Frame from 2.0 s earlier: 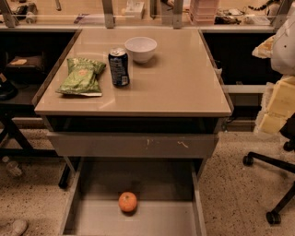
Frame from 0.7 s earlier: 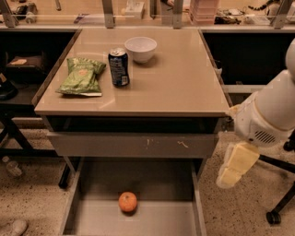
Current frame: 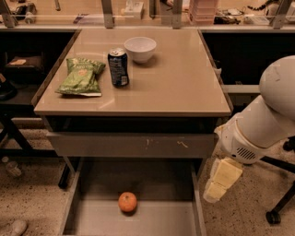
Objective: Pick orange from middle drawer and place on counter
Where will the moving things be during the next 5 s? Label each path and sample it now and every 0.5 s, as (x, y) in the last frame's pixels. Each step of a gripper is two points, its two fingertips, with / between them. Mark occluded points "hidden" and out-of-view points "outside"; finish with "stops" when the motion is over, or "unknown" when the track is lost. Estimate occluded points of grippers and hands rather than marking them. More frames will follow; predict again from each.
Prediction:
robot gripper: (209, 199)/(215, 130) (190, 212)/(199, 143) (173, 216)/(184, 152) (159, 218)/(172, 158) (152, 221)/(167, 163) (143, 223)/(160, 168) (131, 220)/(151, 172) (129, 221)/(148, 173) (122, 223)/(140, 177) (121, 222)/(138, 178) (120, 221)/(137, 179)

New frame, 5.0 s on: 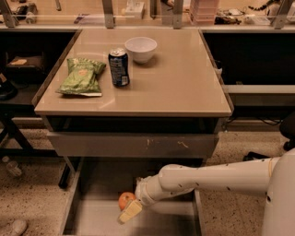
orange: (128, 202) (128, 202) (128, 202) (128, 202) (128, 202) (126, 204) (125, 204) (130, 200) (140, 194) (141, 188) (142, 183)
robot gripper: (120, 221)/(137, 179) (121, 222)/(138, 182) (122, 224)/(139, 184) (118, 224)/(136, 185) (116, 221)/(132, 189) (118, 216)/(127, 193) (118, 215)/(125, 195) (123, 210)/(131, 191) (131, 202)/(139, 186) (131, 197)/(140, 180) (132, 192)/(141, 174)

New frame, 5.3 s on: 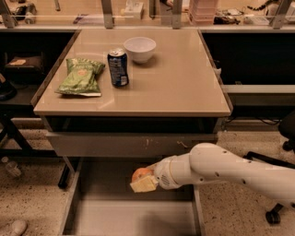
orange: (143, 179) (145, 162) (147, 157) (151, 143) (155, 132) (162, 134) (164, 123) (165, 109) (167, 97) (169, 90) (171, 83)
robot gripper: (132, 189)/(141, 171) (134, 172)/(143, 154) (136, 166)/(145, 148) (139, 152)/(149, 134) (143, 140)/(153, 122) (148, 142)/(159, 124) (150, 132)/(162, 113) (152, 117)/(163, 98) (154, 106)/(165, 86) (157, 98)/(167, 80) (160, 90)/(169, 74)

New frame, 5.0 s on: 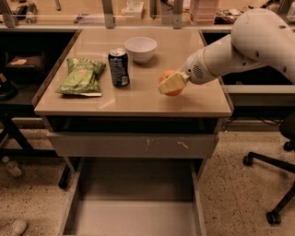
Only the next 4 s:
orange: (171, 83) (171, 82) (171, 82) (172, 81) (172, 81) (172, 81) (171, 82) (176, 73) (177, 76)
robot gripper: (160, 90)/(169, 74) (160, 88)/(169, 74) (161, 87)/(170, 74) (161, 86)/(170, 73) (162, 86)/(170, 73) (161, 87)/(170, 73) (162, 89)/(170, 74) (159, 89)/(177, 65) (163, 87)/(182, 67)

